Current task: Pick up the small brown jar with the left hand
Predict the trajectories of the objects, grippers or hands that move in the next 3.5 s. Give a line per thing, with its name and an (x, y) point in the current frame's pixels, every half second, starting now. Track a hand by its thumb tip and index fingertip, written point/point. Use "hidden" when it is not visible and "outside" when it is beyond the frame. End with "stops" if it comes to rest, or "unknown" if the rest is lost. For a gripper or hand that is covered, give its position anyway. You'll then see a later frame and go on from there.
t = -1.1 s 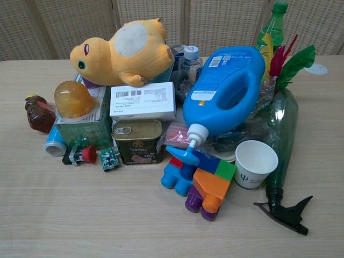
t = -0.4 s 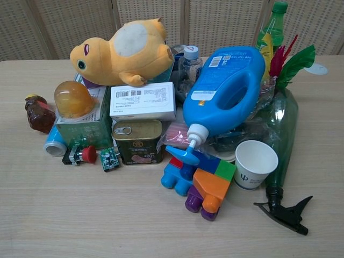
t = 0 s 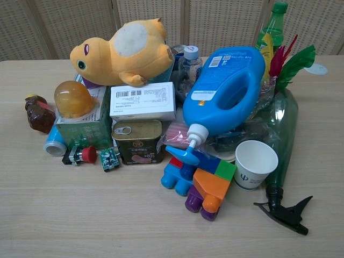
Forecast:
blue tube: (65, 115) (65, 115) (65, 115) (65, 115) (65, 115) (66, 115) (63, 115) (58, 115)
left robot hand: outside (0, 121)/(11, 82) (1, 125)/(37, 84) (10, 133)/(45, 93) (21, 137)/(51, 97) (28, 134)/(49, 104) outside outside

